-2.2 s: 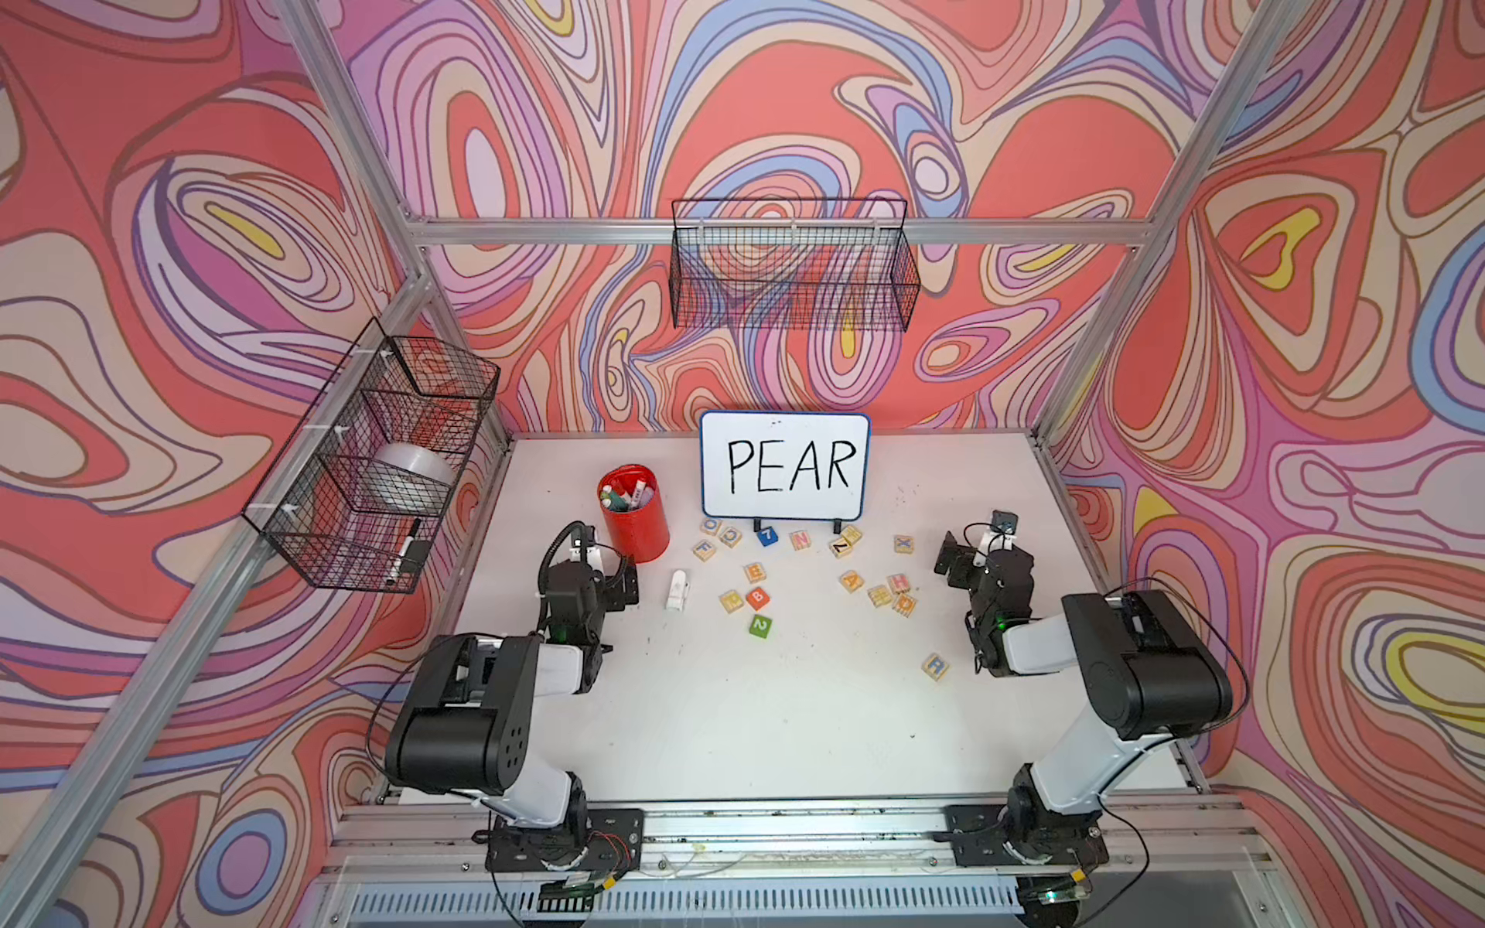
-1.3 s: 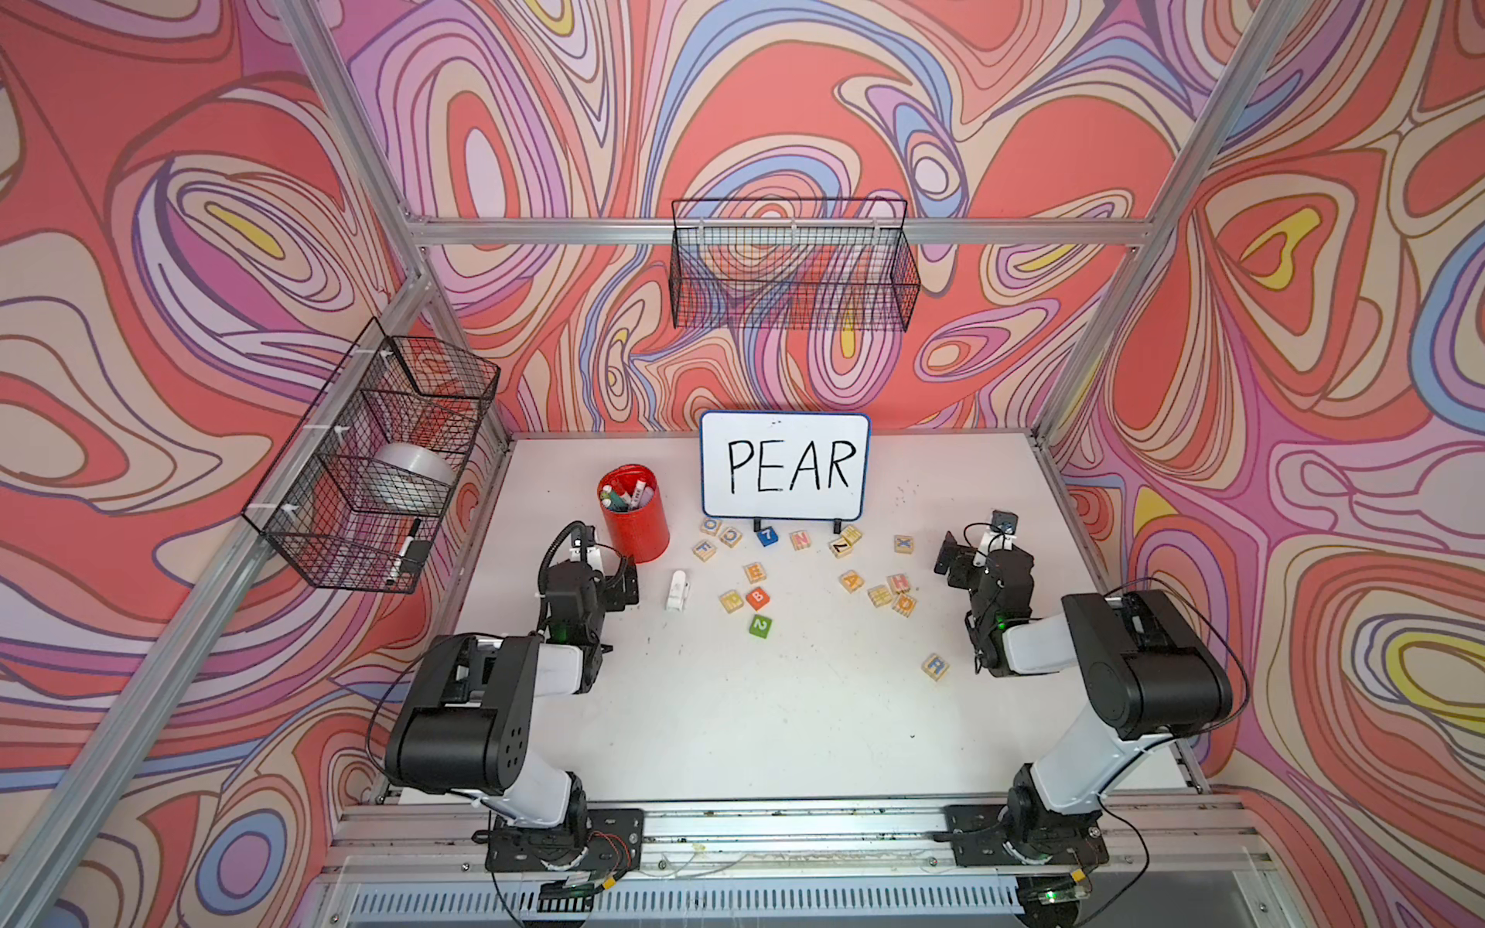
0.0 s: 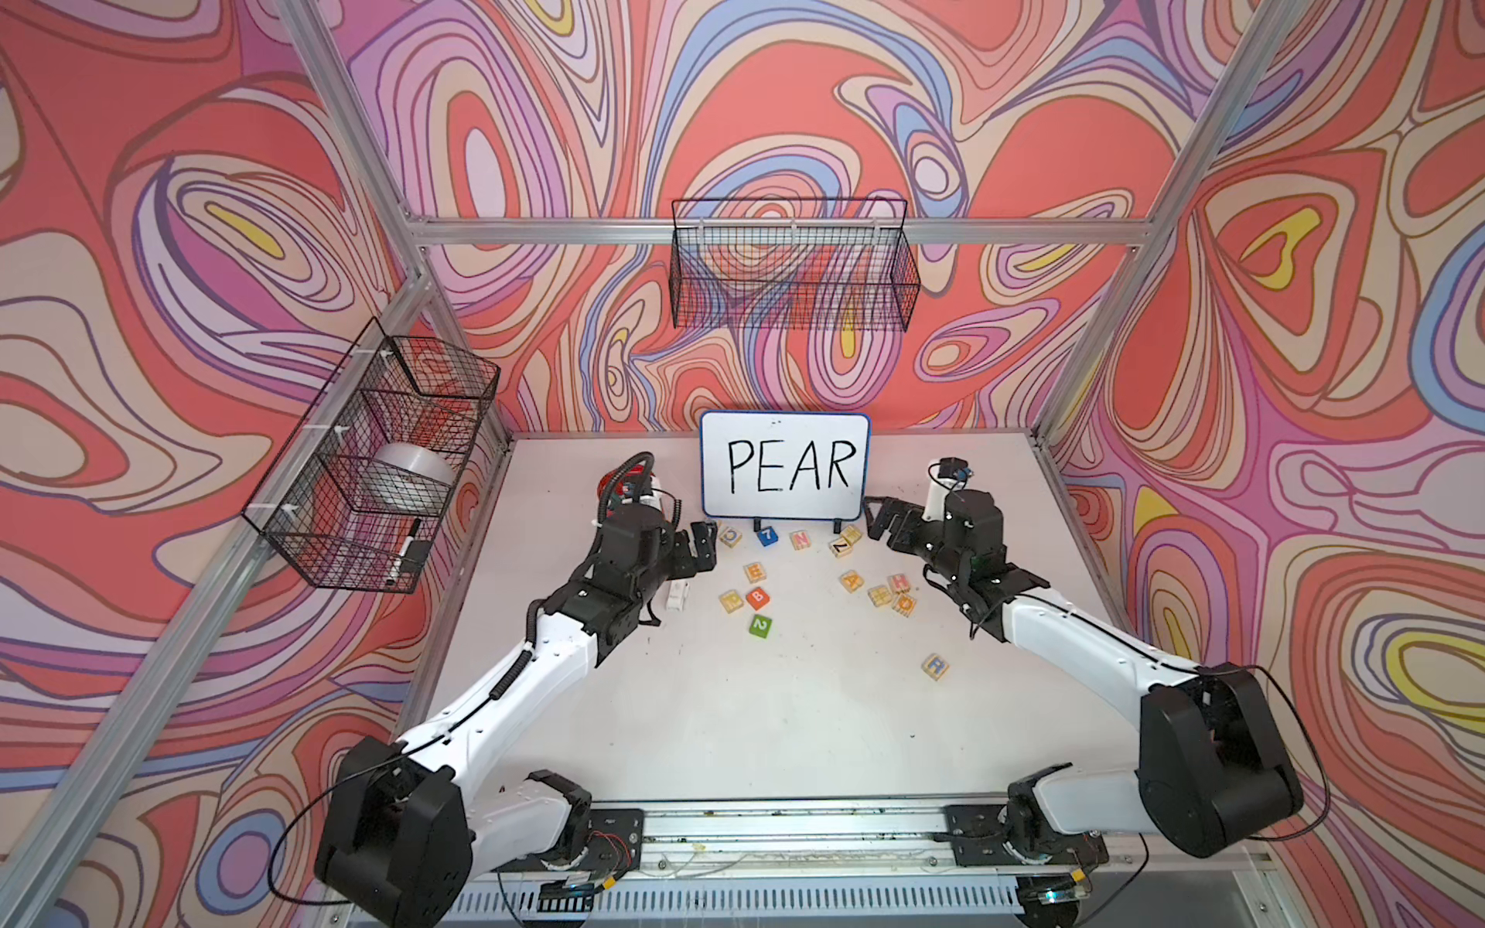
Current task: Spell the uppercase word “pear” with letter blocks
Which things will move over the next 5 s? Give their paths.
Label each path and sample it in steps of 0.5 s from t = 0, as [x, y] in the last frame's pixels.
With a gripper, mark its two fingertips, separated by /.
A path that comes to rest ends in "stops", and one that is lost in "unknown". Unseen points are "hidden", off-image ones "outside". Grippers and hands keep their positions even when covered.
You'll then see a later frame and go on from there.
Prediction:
yellow letter P block: [731, 599] hidden hidden hidden hidden hidden hidden hidden hidden hidden [747, 670]
robot's left gripper: [655, 536]/[711, 528] [725, 586]/[780, 577] [724, 556]/[783, 551] [709, 587]/[762, 606] [712, 591]/[754, 614] [717, 585]/[748, 604] [718, 594]/[741, 608] [723, 595]/[737, 604] [729, 616]/[742, 620] [736, 662]/[749, 662] [739, 676]/[758, 675]
robot's right gripper: [867, 501]/[911, 511] [804, 550]/[843, 568] [825, 515]/[874, 538] [877, 517]/[931, 541] [882, 522]/[935, 548] [887, 525]/[939, 552] [884, 529]/[937, 555] stops

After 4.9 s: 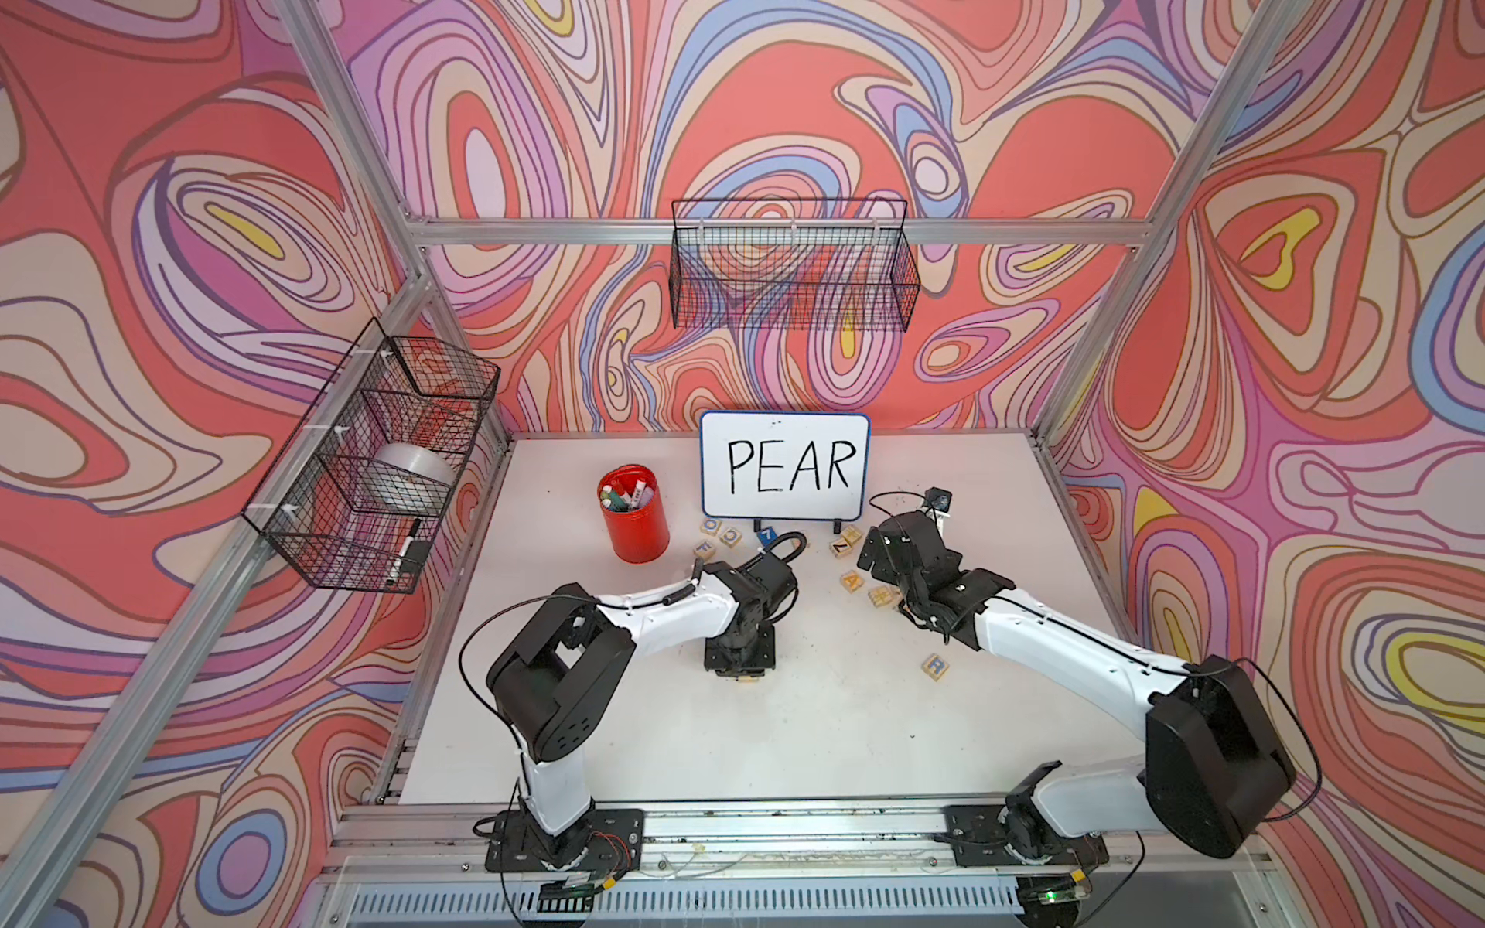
robot's left gripper: [741, 674]/[755, 674] [729, 679]/[761, 678] [707, 614]/[759, 618] [682, 553]/[745, 562] [630, 545]/[697, 548] [614, 527]/[685, 534] [613, 522]/[678, 525] [645, 531]/[705, 538] [647, 526]/[707, 535] [637, 524]/[699, 534] [609, 522]/[675, 527]
robot's right gripper: [873, 537]/[928, 553] [882, 542]/[937, 560] [875, 540]/[926, 562] [879, 550]/[930, 574] [877, 539]/[922, 564] [831, 520]/[873, 536] [816, 533]/[860, 545] [827, 538]/[873, 551] [829, 537]/[879, 553] [775, 532]/[823, 537] [742, 557]/[782, 552]

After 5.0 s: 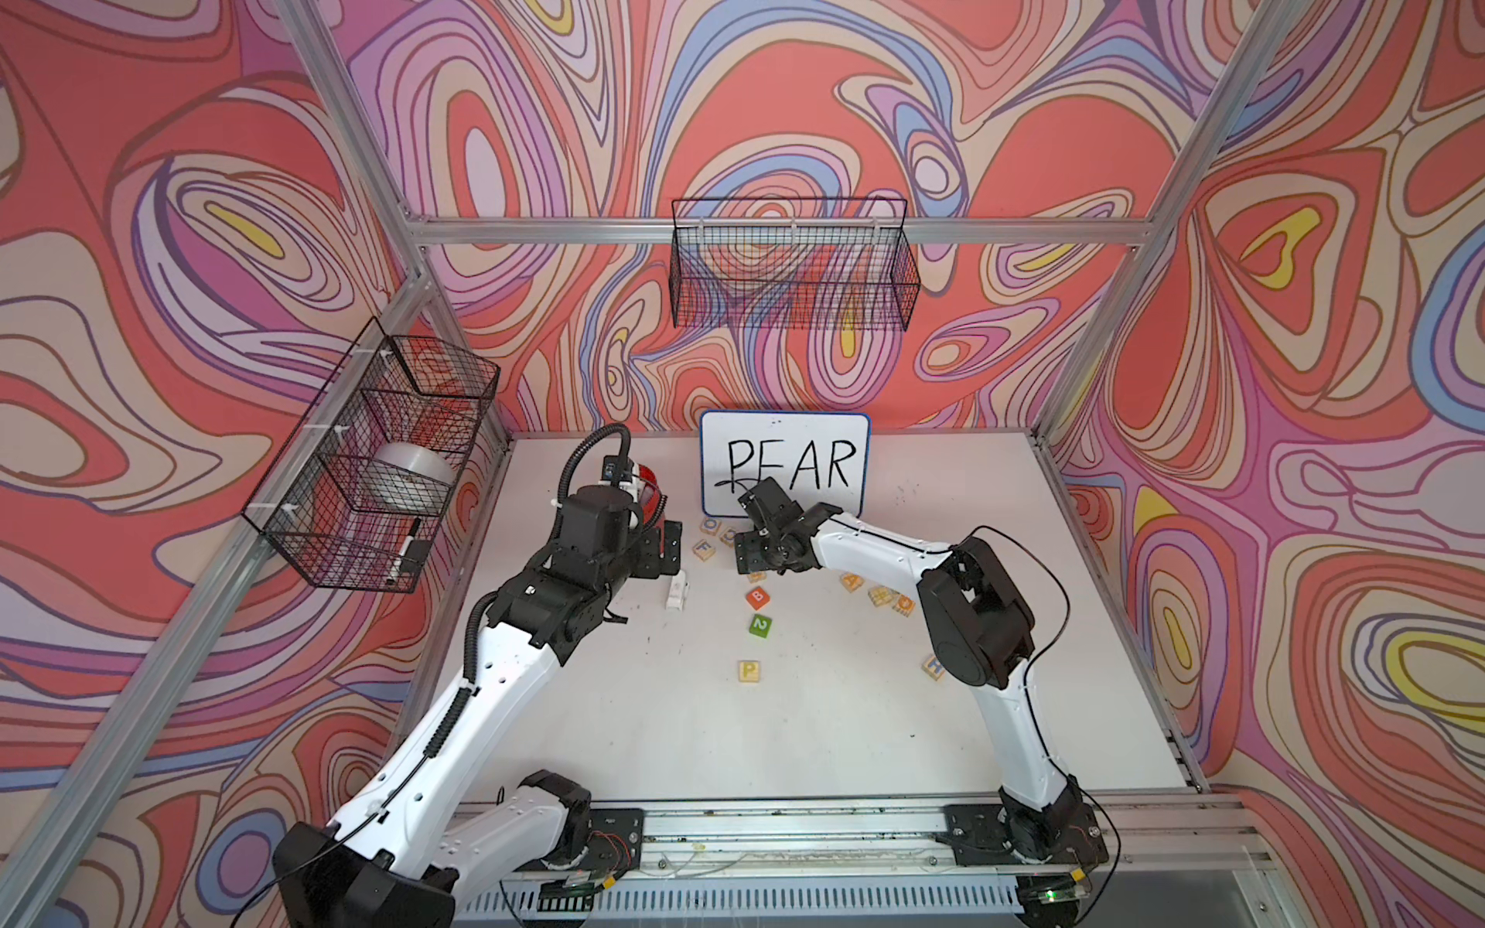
orange letter E block: [754, 571] hidden hidden hidden hidden hidden hidden hidden hidden hidden [768, 668]
robot's right gripper: [742, 557]/[783, 552] [743, 572]/[771, 565] [755, 571]/[769, 568] [785, 595]/[802, 595] [767, 656]/[784, 655] [764, 663]/[780, 662] [761, 666]/[778, 664] [758, 666]/[779, 665] [755, 658]/[781, 656] [773, 603]/[804, 603] [821, 556]/[851, 569]

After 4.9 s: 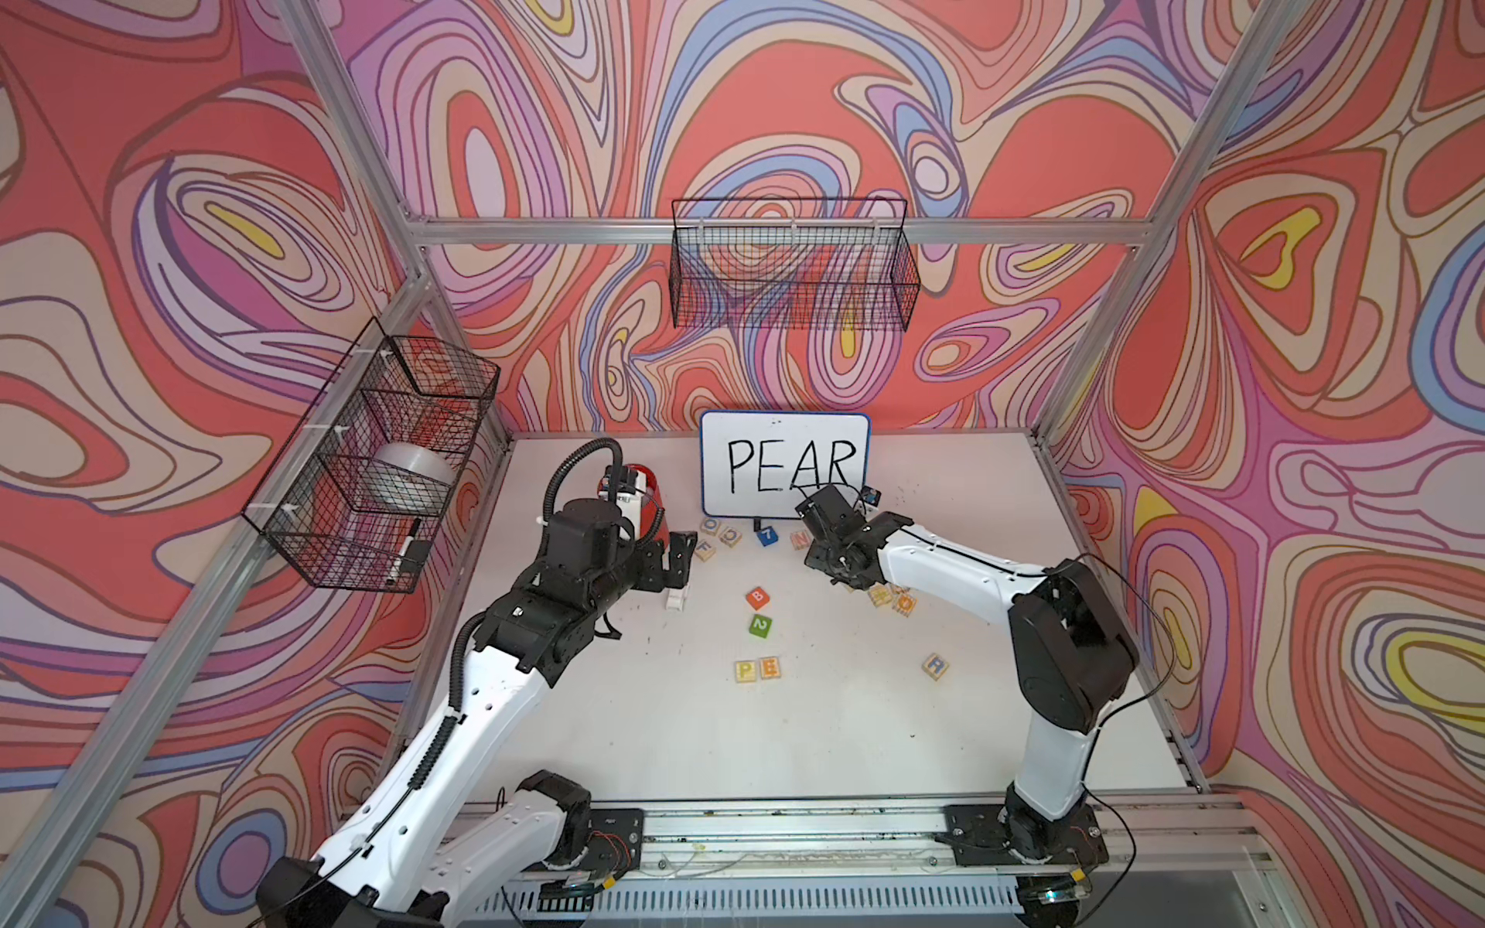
robot's right gripper: [821, 553]/[852, 566] [830, 560]/[857, 576] [840, 564]/[867, 581] [842, 573]/[868, 591] [820, 567]/[840, 572] [817, 565]/[832, 566] [795, 617]/[809, 610] [791, 674]/[806, 661] [804, 677]/[826, 663] [803, 671]/[835, 660] [785, 661]/[817, 654]

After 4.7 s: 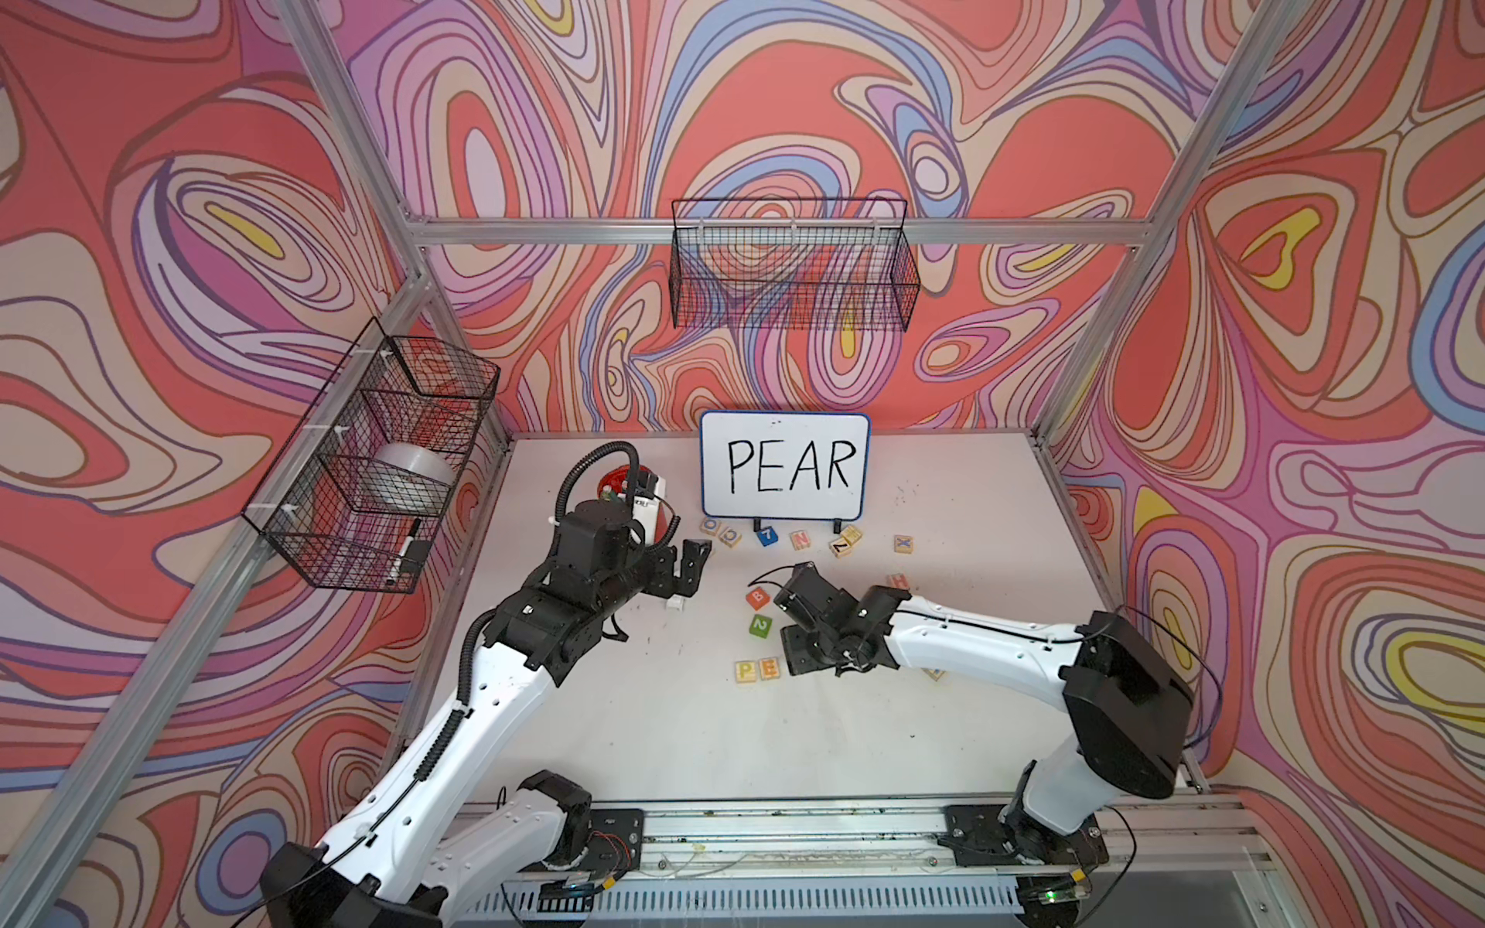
robot's right gripper: [788, 653]/[821, 645] [788, 665]/[818, 659] [795, 662]/[812, 660] [787, 669]/[803, 668] [780, 674]/[796, 672] [776, 673]/[793, 670] [777, 672]/[795, 669] [772, 670]/[797, 665] [778, 649]/[807, 645] [878, 606]/[914, 618] [923, 640]/[962, 662]

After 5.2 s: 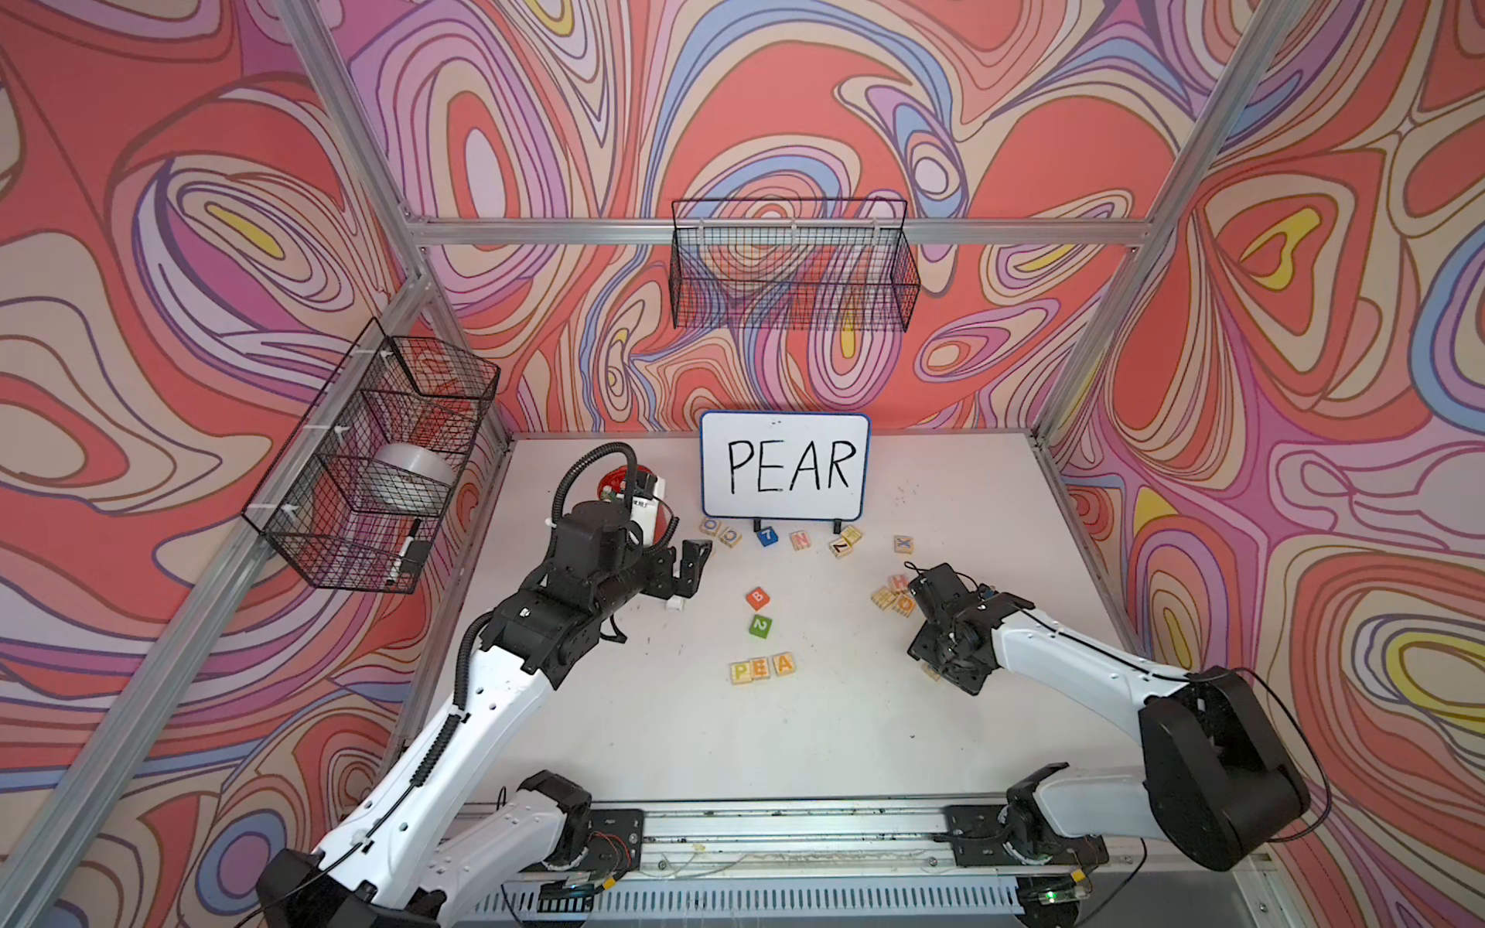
beige letter R block: [935, 666] hidden hidden hidden hidden hidden hidden [801, 659] stops
robot's right gripper: [925, 652]/[960, 674] [924, 656]/[946, 671] [895, 636]/[911, 643] [822, 649]/[838, 648] [793, 653]/[808, 649] [788, 657]/[803, 653] [788, 660]/[814, 654] [798, 636]/[831, 632] [820, 640]/[853, 636] [815, 652]/[852, 644] [807, 661]/[843, 651]

